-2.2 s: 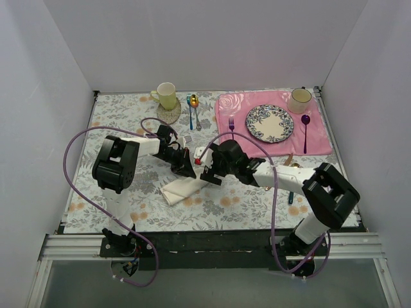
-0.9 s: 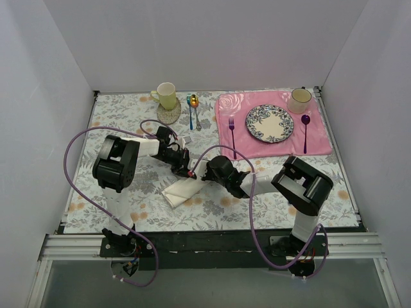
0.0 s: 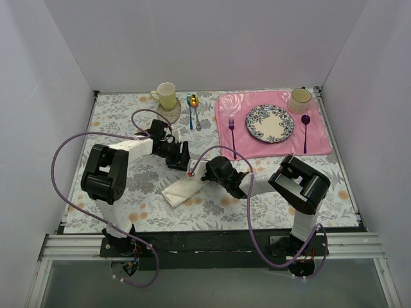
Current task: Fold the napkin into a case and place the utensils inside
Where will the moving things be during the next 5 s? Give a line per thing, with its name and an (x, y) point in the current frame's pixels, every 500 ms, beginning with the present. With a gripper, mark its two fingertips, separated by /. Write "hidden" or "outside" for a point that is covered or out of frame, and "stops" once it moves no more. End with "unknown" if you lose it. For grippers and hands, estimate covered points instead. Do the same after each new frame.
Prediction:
robot's left gripper: (187, 170)/(194, 169) (194, 169)/(201, 169) (197, 170)/(198, 170) (197, 170)/(198, 170) (197, 170)/(199, 170) (198, 171)/(199, 171) (197, 170)/(198, 170) (195, 162)/(198, 162) (197, 185)/(198, 185) (193, 187)/(194, 187) (192, 187)/(193, 187)
robot's right gripper: (210, 163)/(210, 163) (211, 163)/(211, 163) (210, 164)/(211, 164) (210, 166)/(211, 163) (202, 167)/(205, 161) (207, 158)/(208, 156) (209, 167)/(210, 165) (208, 166)/(209, 165) (208, 167)/(210, 166) (210, 172)/(215, 170) (211, 176)/(214, 177)

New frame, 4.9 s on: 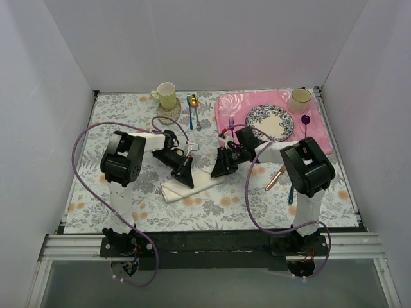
white cloth napkin: (192, 184) (191, 182) (191, 182) (191, 182) (191, 182) (191, 182) (191, 178) (187, 166) (185, 168) (189, 177) (194, 185)
robot's left gripper: (192, 187)/(193, 187) (186, 176)/(187, 176) (178, 177)/(180, 177) (184, 162)/(188, 166) (195, 168)/(198, 172) (196, 174)/(197, 174) (195, 169)/(196, 169) (190, 156)/(190, 157) (190, 162)/(191, 163) (195, 171)/(196, 173) (199, 183)/(201, 190)
robot's right gripper: (211, 175)/(214, 176) (212, 177)/(214, 177) (212, 177)/(214, 177) (212, 177)/(214, 177) (212, 177)/(214, 177) (212, 177)/(214, 177) (207, 172)/(215, 170) (210, 149)/(218, 147) (215, 142)/(224, 139) (211, 141)/(219, 137) (211, 171)/(216, 168)

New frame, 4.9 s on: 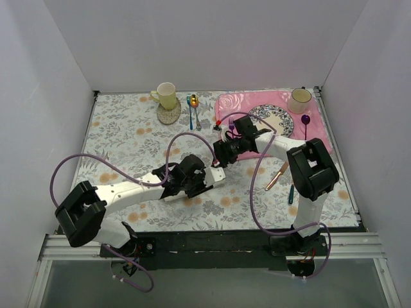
white cloth napkin: (194, 185) (194, 184) (192, 183) (191, 182) (189, 181) (187, 178) (185, 175) (188, 173) (188, 173) (188, 173) (189, 169)
robot's left gripper: (199, 183)/(201, 190) (181, 184)/(183, 187) (170, 193)/(171, 196) (161, 160)/(165, 165) (156, 181)/(160, 185) (159, 178)/(163, 181) (167, 157)/(172, 160) (164, 149)/(173, 152) (191, 149)/(196, 146) (197, 159)/(199, 154) (195, 155)/(197, 150)
robot's right gripper: (210, 170)/(216, 166) (212, 176)/(215, 170) (213, 186)/(216, 181) (206, 180)/(210, 172) (207, 172)/(215, 162) (207, 190)/(214, 179) (197, 204)/(202, 192) (204, 191)/(211, 180) (184, 186)/(187, 174) (182, 197)/(187, 189) (183, 191)/(187, 183)

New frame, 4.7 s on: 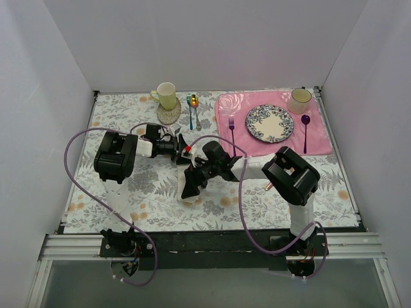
white cloth napkin: (188, 173) (189, 165) stops
gold spoon with green handle: (293, 184) (293, 184) (293, 184) (293, 184) (294, 185) (292, 183) (272, 162) (251, 140) (224, 140) (221, 141) (209, 142)
robot's left gripper: (195, 161)/(198, 156) (195, 147)/(198, 141) (171, 94)/(185, 99) (147, 106)/(168, 109) (148, 115)/(169, 116) (149, 119)/(169, 119) (146, 115)/(167, 117) (169, 117)/(179, 122) (201, 120)/(212, 125) (208, 119)/(215, 121) (204, 121)/(205, 121)
robot's right gripper: (182, 196)/(187, 188) (185, 189)/(189, 179) (199, 142)/(210, 123) (276, 165)/(295, 163) (292, 179)/(302, 181) (293, 186)/(297, 187) (294, 166)/(294, 166) (249, 139)/(249, 139) (221, 140)/(221, 140) (218, 141)/(218, 141) (207, 145)/(218, 135)

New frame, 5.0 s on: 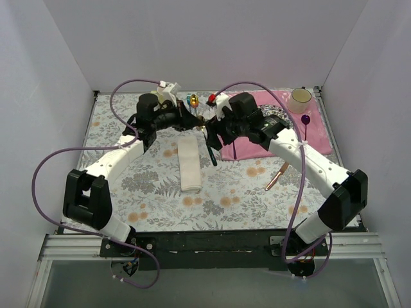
gold spoon with green handle: (207, 142) (202, 141) (203, 140) (203, 139) (199, 138) (190, 137) (181, 135) (175, 139) (175, 141) (177, 143) (181, 149)
robot's left gripper: (202, 121)/(203, 121) (197, 119)/(198, 119) (197, 116)/(197, 116) (195, 113)/(197, 115) (194, 112)/(195, 114) (185, 107)/(185, 107) (173, 113)/(174, 113) (171, 122)/(171, 122) (172, 122)/(172, 122) (174, 123)/(175, 124) (181, 133)/(182, 133)
robot's right gripper: (207, 143)/(218, 134) (204, 151)/(210, 144) (200, 151)/(202, 148) (201, 150)/(201, 150) (200, 150)/(200, 150) (200, 150)/(207, 143) (207, 160)/(208, 157) (198, 169)/(198, 167) (193, 178)/(193, 177) (193, 183)/(193, 182) (193, 184)/(193, 183)

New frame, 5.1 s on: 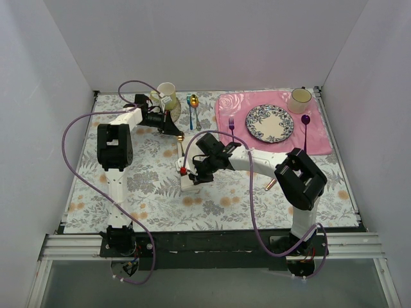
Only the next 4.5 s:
gold spoon with green handle: (182, 151) (182, 156) (183, 161) stops
copper knife: (279, 173) (279, 173) (279, 173) (279, 173) (279, 173) (279, 173) (280, 173) (281, 173) (282, 186) (271, 181)
robot's left gripper: (181, 134)/(182, 134) (182, 138)/(183, 138) (184, 145)/(184, 146) (182, 133)/(185, 135) (174, 105)/(182, 113) (167, 99)/(179, 106) (164, 97)/(177, 105) (163, 99)/(176, 107) (164, 100)/(177, 108) (181, 110)/(193, 115)
robot's right gripper: (193, 184)/(193, 183) (194, 185)/(193, 184) (194, 185)/(193, 183) (195, 173)/(194, 163) (245, 150)/(252, 148) (270, 171)/(279, 172) (276, 175)/(283, 177) (280, 175)/(280, 175) (284, 192)/(284, 192) (273, 187)/(273, 187)

